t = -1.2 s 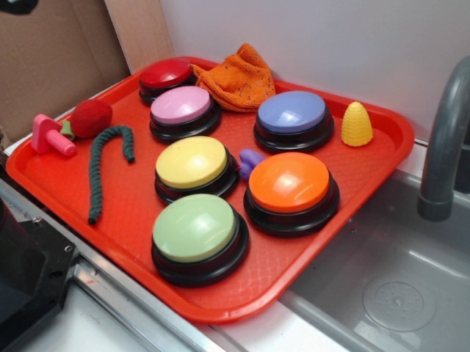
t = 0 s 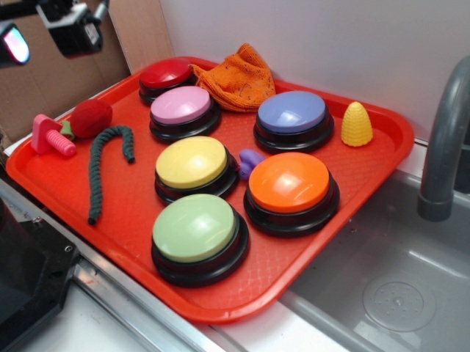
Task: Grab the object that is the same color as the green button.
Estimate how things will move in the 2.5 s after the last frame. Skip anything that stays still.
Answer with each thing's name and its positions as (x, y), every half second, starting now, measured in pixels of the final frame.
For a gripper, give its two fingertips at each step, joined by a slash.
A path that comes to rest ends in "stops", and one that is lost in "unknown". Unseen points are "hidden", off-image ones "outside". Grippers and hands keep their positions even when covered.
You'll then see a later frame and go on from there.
robot's right gripper: (26, 62)/(86, 52) (54, 118)/(107, 112) (66, 155)/(116, 152) (70, 171)/(119, 169) (76, 174)/(117, 170) (84, 170)/(103, 168)

